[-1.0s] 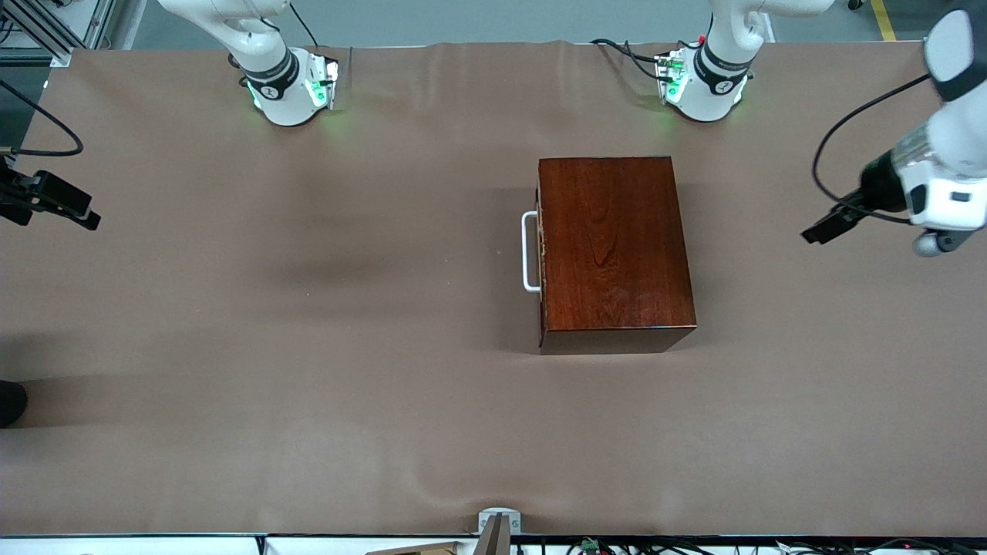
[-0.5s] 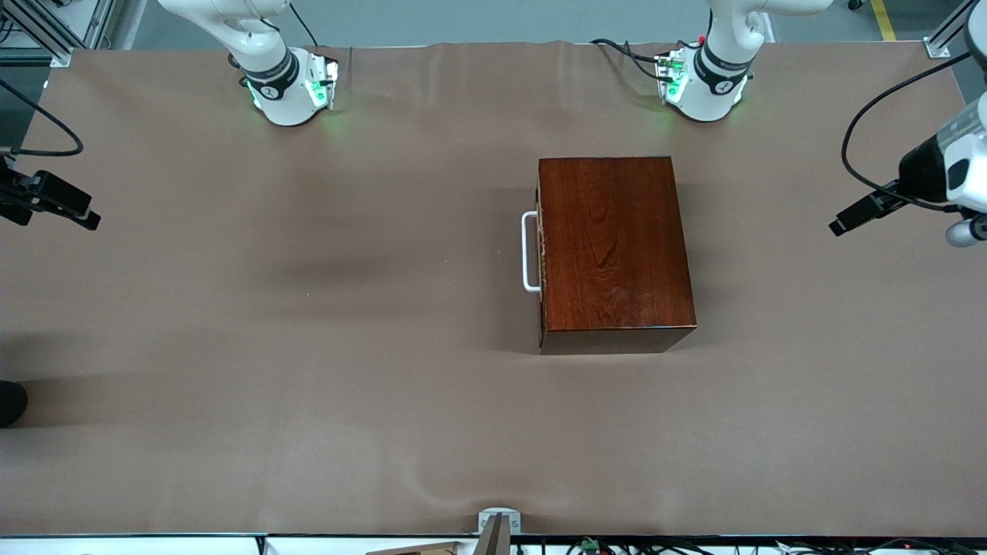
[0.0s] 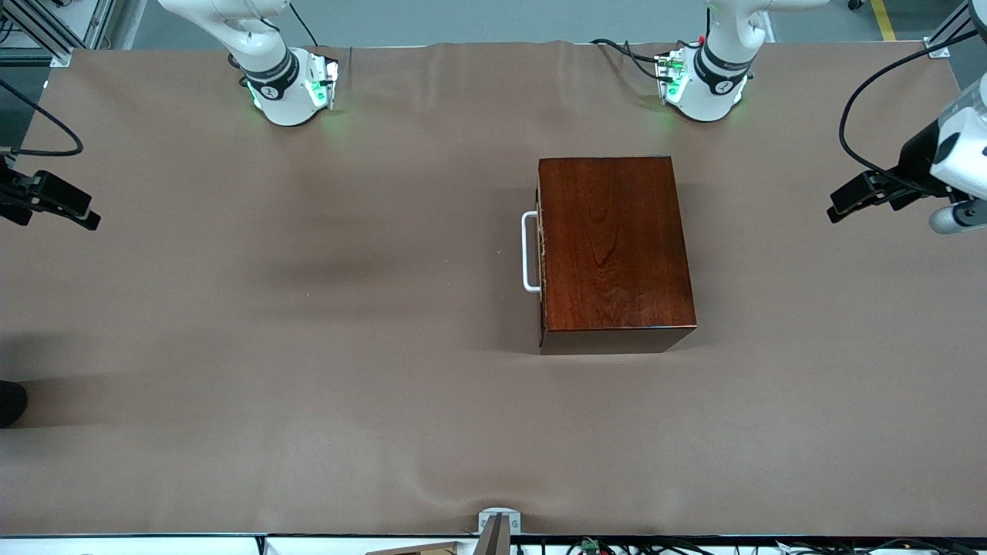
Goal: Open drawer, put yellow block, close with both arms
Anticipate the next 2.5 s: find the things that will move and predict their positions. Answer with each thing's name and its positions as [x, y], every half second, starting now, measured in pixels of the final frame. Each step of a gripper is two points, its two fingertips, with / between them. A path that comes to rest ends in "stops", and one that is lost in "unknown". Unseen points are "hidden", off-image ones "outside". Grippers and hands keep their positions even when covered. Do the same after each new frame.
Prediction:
robot's left gripper: [833, 218]/[890, 206] [839, 209]/[904, 205] [838, 205]/[904, 202] [842, 192]/[910, 193] [835, 189]/[902, 190] [836, 189]/[903, 190]

